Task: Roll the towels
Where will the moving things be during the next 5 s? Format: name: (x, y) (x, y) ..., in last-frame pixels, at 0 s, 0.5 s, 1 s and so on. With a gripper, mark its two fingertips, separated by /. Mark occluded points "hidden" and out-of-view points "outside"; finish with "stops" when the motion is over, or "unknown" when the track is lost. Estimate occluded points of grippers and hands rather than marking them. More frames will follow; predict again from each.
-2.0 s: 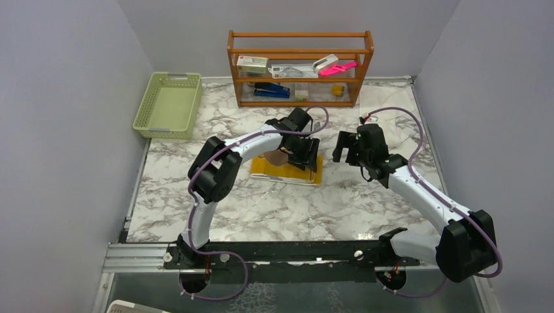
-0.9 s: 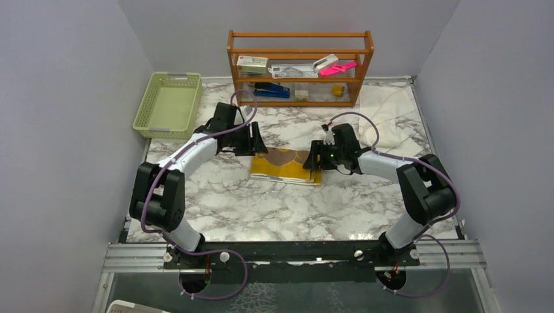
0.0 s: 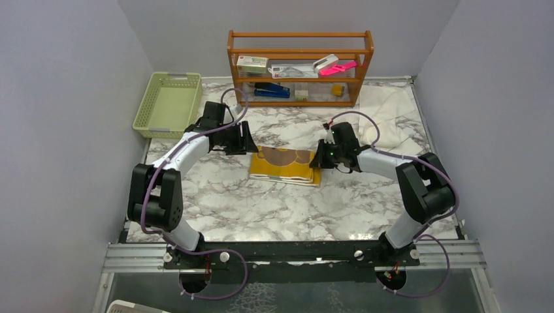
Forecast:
yellow bear-print towel: (286, 165) (286, 165) (287, 164) (288, 165) (288, 166) (289, 162) (289, 158) (287, 156) (285, 154) stops
robot's left gripper: (247, 152)/(258, 150) (244, 153)/(254, 151) (244, 154)/(254, 152) (245, 160)/(254, 157) (258, 149)/(263, 148) (262, 162)/(267, 161) (267, 170)/(269, 169) (272, 178)/(276, 175) (260, 147)/(260, 147) (267, 157)/(267, 157) (265, 164)/(265, 164)
robot's right gripper: (310, 165)/(311, 165) (310, 156)/(311, 156) (314, 163)/(316, 163) (314, 165)/(327, 166) (296, 150)/(309, 148) (295, 166)/(307, 165) (292, 145)/(304, 144) (282, 137)/(291, 131) (281, 141)/(282, 140) (277, 170)/(278, 170) (292, 168)/(293, 168)

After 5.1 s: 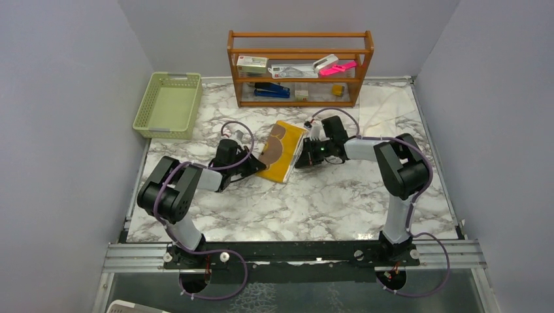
yellow bear-print towel: (281, 151) (280, 157) (278, 157) stops
robot's left gripper: (265, 166)/(265, 166) (269, 169)/(269, 169) (270, 167)/(270, 167) (270, 176)/(270, 176) (268, 177)/(268, 177) (267, 178)/(267, 178) (266, 183)/(266, 183) (266, 183)/(266, 183) (260, 168)/(264, 166) (241, 168)/(249, 164) (239, 171)/(248, 166)
robot's right gripper: (295, 167)/(296, 167) (298, 156)/(299, 156) (283, 179)/(283, 179) (285, 186)/(286, 186) (291, 181)/(292, 181) (285, 173)/(287, 172) (286, 184)/(288, 183) (297, 178)/(299, 177) (288, 163)/(294, 154) (283, 194)/(283, 178) (276, 196)/(274, 183)

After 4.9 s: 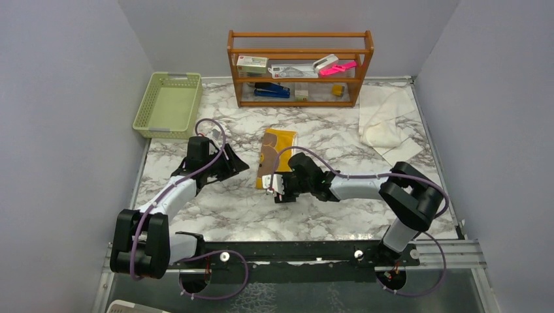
robot's left gripper: (239, 171)/(248, 166) (239, 170)/(248, 166) (240, 166)/(249, 162) (244, 166)/(252, 162) (246, 167)/(253, 163) (256, 176)/(262, 172) (266, 172)/(268, 171) (262, 176)/(263, 176) stops
robot's right gripper: (276, 196)/(275, 183) (274, 190)/(273, 186) (272, 193)/(273, 192) (264, 168)/(264, 167) (267, 180)/(267, 180) (271, 181)/(271, 180) (271, 181)/(271, 180) (271, 180)/(272, 180) (274, 164)/(286, 154) (277, 193)/(280, 171) (274, 189)/(274, 174)

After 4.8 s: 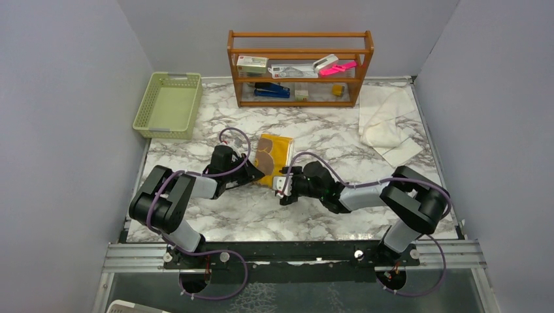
yellow bear-print towel: (273, 161) (272, 162) (270, 167) (268, 173) stops
robot's left gripper: (263, 175)/(263, 174) (263, 174)/(264, 174) (263, 174)/(263, 174) (246, 165)/(248, 164) (247, 163)/(250, 162) (253, 172)/(255, 171) (263, 176)/(265, 175) (265, 182)/(268, 180) (268, 179)/(270, 178) stops
robot's right gripper: (277, 191)/(278, 172) (275, 192)/(274, 179) (273, 185)/(272, 179) (269, 198)/(269, 195) (268, 188)/(268, 186) (272, 193)/(273, 192) (275, 191)/(276, 192) (274, 190)/(275, 191) (278, 167)/(291, 159) (275, 189)/(282, 166) (272, 191)/(272, 174)

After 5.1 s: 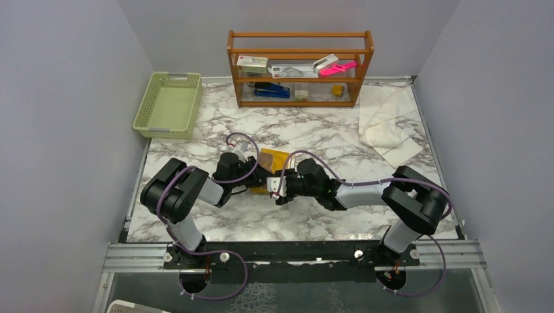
robot's left gripper: (270, 177)/(273, 176) (270, 176)/(273, 175) (253, 172)/(258, 170) (243, 169)/(250, 167) (258, 175)/(263, 173) (265, 179)/(270, 177) (267, 176)/(271, 174) (270, 176)/(274, 174) (270, 175)/(274, 173) (258, 170)/(262, 168) (245, 164)/(252, 162)
robot's right gripper: (272, 192)/(271, 177) (273, 193)/(273, 187) (267, 196)/(267, 193) (269, 191)/(270, 190) (271, 189)/(271, 189) (270, 187)/(273, 188) (283, 182)/(292, 172) (270, 201)/(271, 180) (271, 188)/(272, 179) (269, 182)/(270, 179) (274, 177)/(275, 175)

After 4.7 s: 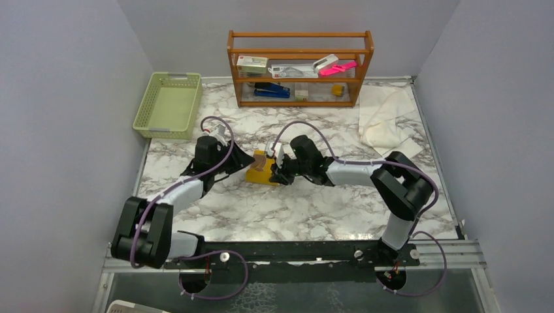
yellow bear-print towel: (265, 169) (268, 168) (271, 167) stops
robot's left gripper: (249, 162)/(254, 159) (249, 172)/(256, 169) (259, 171)/(265, 169) (269, 160)/(273, 158) (271, 168)/(275, 166) (276, 165)/(279, 164) (277, 165)/(281, 163) (278, 164)/(281, 163) (278, 164)/(280, 164) (278, 164)/(278, 164) (261, 157)/(261, 156)
robot's right gripper: (269, 180)/(270, 177) (274, 175)/(275, 174) (276, 174)/(277, 174) (276, 174)/(278, 175) (277, 174)/(278, 175) (285, 169)/(288, 167) (293, 162)/(308, 144) (276, 188)/(278, 163) (277, 181)/(279, 165) (277, 181)/(279, 169) (275, 176)/(276, 174)

